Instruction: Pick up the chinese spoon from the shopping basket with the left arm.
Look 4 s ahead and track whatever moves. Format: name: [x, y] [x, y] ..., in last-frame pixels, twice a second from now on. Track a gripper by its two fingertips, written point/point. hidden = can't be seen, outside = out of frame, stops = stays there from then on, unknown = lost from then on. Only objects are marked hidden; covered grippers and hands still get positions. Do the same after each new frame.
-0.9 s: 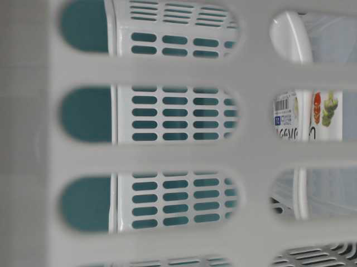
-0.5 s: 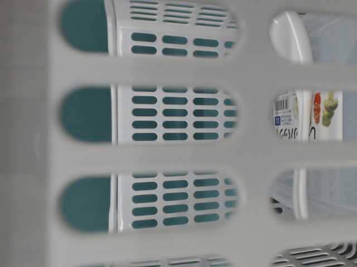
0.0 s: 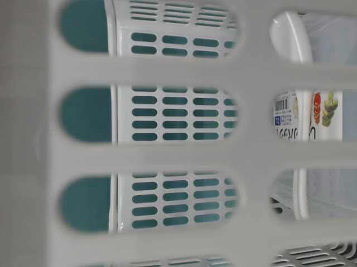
white chinese spoon: [297, 106] [297, 106] [298, 106] [299, 106] [295, 107] [151, 103] hidden hidden hidden
black robot gripper: outside outside [215, 130]/[206, 151] [312, 115]/[308, 131] [319, 112]/[320, 121] [170, 103]/[170, 111] outside outside outside

